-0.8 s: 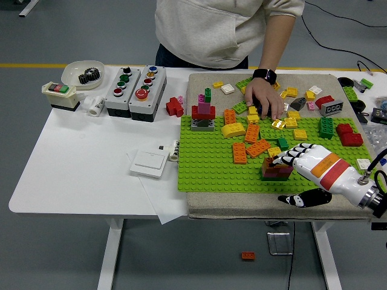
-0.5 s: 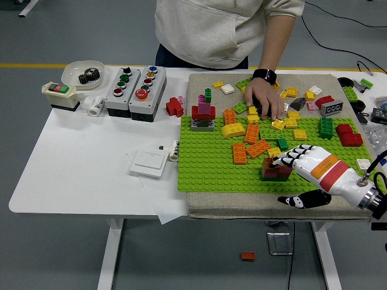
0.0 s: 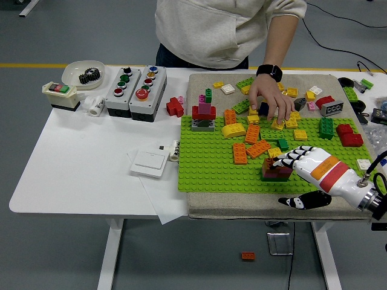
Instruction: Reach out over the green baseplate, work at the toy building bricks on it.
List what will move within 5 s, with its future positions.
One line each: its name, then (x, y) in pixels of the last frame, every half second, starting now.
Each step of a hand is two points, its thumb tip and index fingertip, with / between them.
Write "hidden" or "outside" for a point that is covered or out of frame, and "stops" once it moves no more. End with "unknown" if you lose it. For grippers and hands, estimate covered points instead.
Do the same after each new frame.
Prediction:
white five-fingered robot hand: (279, 201)/(270, 167) (279, 200)/(271, 167) (278, 202)/(270, 169) (277, 201)/(269, 168) (282, 179)/(276, 146) (319, 99)/(331, 65) (340, 92)/(357, 66) (333, 110)/(347, 85) (325, 123)/(336, 95) (318, 132)/(327, 103) (325, 132)/(332, 104)
human hand with wristwatch: (253, 109)/(269, 120) (236, 92)/(254, 103) outside outside outside outside outside outside outside outside outside

